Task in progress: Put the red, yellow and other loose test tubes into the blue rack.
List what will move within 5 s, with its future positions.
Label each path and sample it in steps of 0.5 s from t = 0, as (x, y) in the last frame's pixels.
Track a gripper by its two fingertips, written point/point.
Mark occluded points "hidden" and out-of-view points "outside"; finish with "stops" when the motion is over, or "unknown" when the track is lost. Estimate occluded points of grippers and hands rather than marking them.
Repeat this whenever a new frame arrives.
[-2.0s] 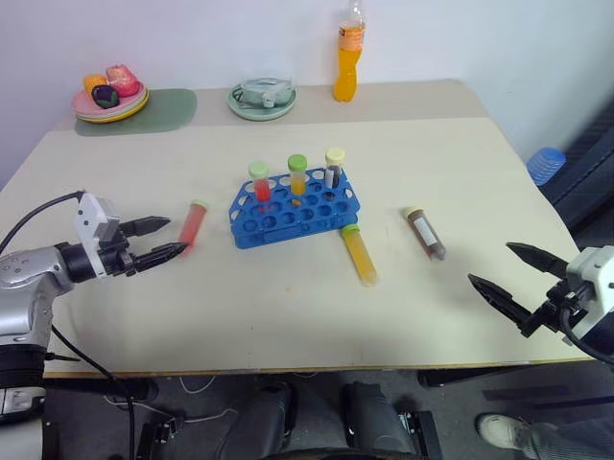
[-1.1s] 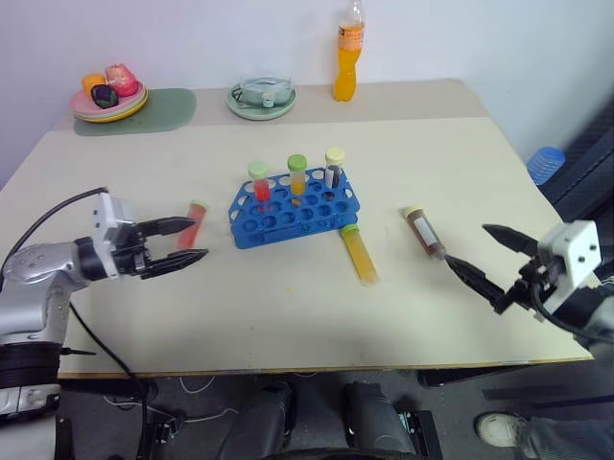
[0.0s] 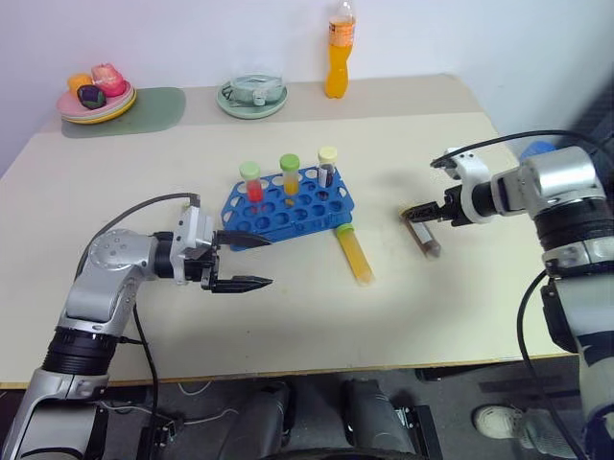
brown test tube with cream cap: (420, 232) (419, 229) (415, 232) (374, 210) (339, 190) (324, 174) (335, 178) (331, 182) (334, 193) stops
left gripper: (272, 243)/(273, 281) (273, 251)/(276, 291) (272, 250)/(277, 289) (257, 234)/(268, 269) (237, 219)/(254, 248) (224, 210)/(247, 235) (222, 209)/(246, 234) (222, 212)/(245, 237) (221, 215)/(244, 238) (243, 216)/(264, 241) (269, 222)/(286, 249)
right gripper: (402, 216)/(408, 212) (405, 223)/(410, 217) (399, 232)/(408, 219) (359, 207)/(373, 194) (325, 183)/(342, 174) (313, 168)/(332, 160) (323, 171)/(343, 164) (319, 172)/(340, 164) (315, 176)/(348, 158) (336, 200)/(359, 184) (357, 232)/(363, 229)

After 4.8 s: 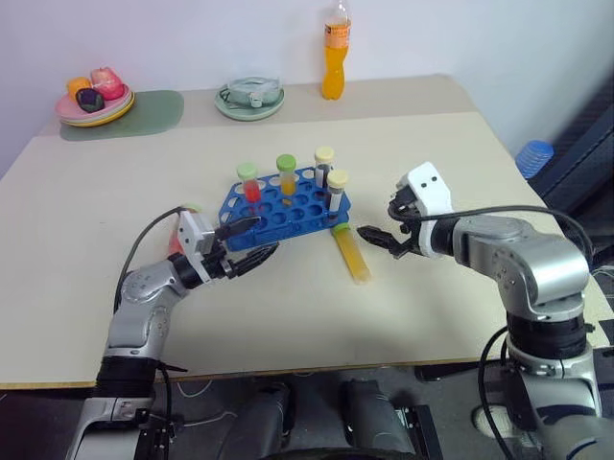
yellow test tube with green cap: (351, 253) (351, 253) (351, 253) (349, 253) (348, 253) (324, 224) (289, 176) (278, 175) (285, 185) stops
left gripper: (261, 218)/(279, 243) (281, 228)/(296, 257) (274, 227)/(287, 259) (267, 231)/(278, 263) (260, 237)/(271, 268) (247, 231)/(261, 260) (227, 212)/(249, 235) (210, 208)/(235, 229) (196, 209)/(224, 229) (192, 209)/(221, 229) (189, 208)/(219, 228)
right gripper: (357, 230)/(363, 229) (357, 234)/(363, 230) (332, 234)/(338, 231) (320, 241)/(326, 237) (323, 247)/(331, 239) (302, 216)/(316, 203) (268, 162)/(290, 149) (260, 160)/(283, 151) (269, 171)/(292, 164) (272, 173)/(294, 168) (268, 176)/(294, 164)

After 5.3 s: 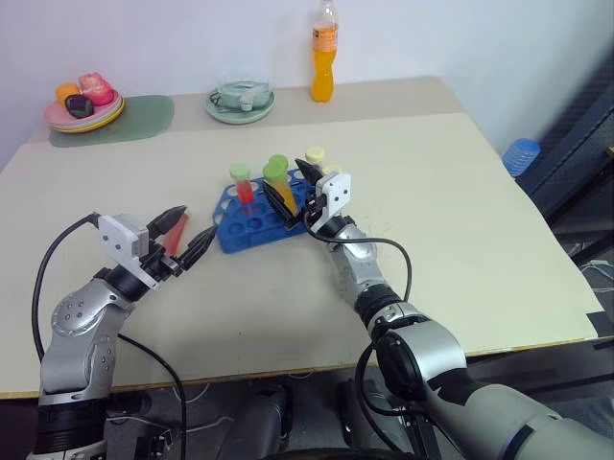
brown test tube with cream cap: (329, 191) (338, 190) (340, 188) hidden hidden hidden (352, 186) (350, 186) (354, 187) (361, 188) (359, 188)
yellow test tube with green cap: (283, 192) (297, 199) (304, 203) (307, 203) (310, 202) (314, 202) (315, 201) (314, 201) (317, 202) (324, 202) (322, 202)
red test tube with light green cap: (174, 233) (175, 232) (173, 233) (175, 232) (177, 230) (180, 229) (178, 230) (174, 238) (186, 236) (227, 213) (266, 210)
blue test tube rack: (279, 209) (286, 209) (288, 211) (291, 210) (294, 209) (297, 208) (298, 208) (297, 208) (300, 209) (307, 209) (305, 209)
left gripper: (186, 207)/(217, 226) (192, 208)/(222, 226) (199, 210)/(227, 226) (198, 210)/(225, 224) (196, 213)/(214, 225) (194, 217)/(203, 226) (187, 218)/(189, 227) (181, 227)/(185, 235) (187, 226)/(199, 234) (220, 204)/(242, 214) (258, 201)/(280, 211)
right gripper: (263, 182)/(296, 159) (276, 182)/(309, 161) (284, 183)/(318, 155) (279, 188)/(311, 149) (308, 209)/(336, 168) (337, 229)/(361, 187) (353, 244)/(374, 199) (349, 248)/(366, 199) (348, 257)/(364, 208) (357, 268)/(375, 223) (369, 272)/(390, 228)

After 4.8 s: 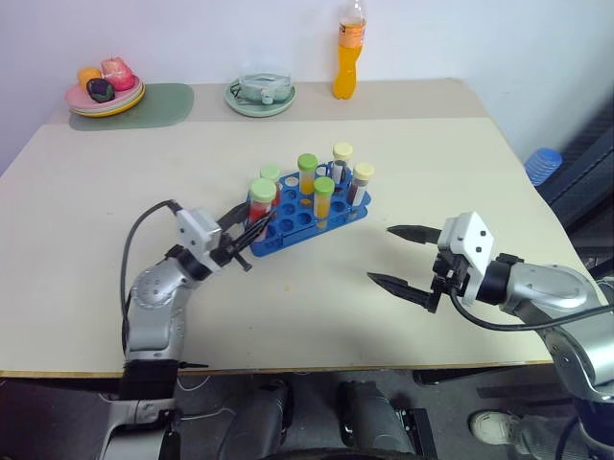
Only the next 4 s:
red test tube with light green cap: (260, 211) (274, 209) (289, 206) (292, 204) (294, 203) (297, 204) (298, 210) (296, 214) (293, 217)
left gripper: (252, 201)/(274, 213) (268, 200)/(289, 209) (283, 198)/(304, 205) (286, 196)/(307, 203) (288, 196)/(308, 204) (291, 196)/(310, 207) (292, 204)/(310, 214) (287, 201)/(309, 219) (282, 194)/(308, 223)
right gripper: (366, 273)/(387, 229) (373, 270)/(395, 226) (379, 266)/(403, 224) (380, 267)/(406, 227) (382, 274)/(408, 235) (384, 277)/(413, 241) (388, 280)/(419, 248) (390, 280)/(422, 250) (392, 279)/(425, 251)

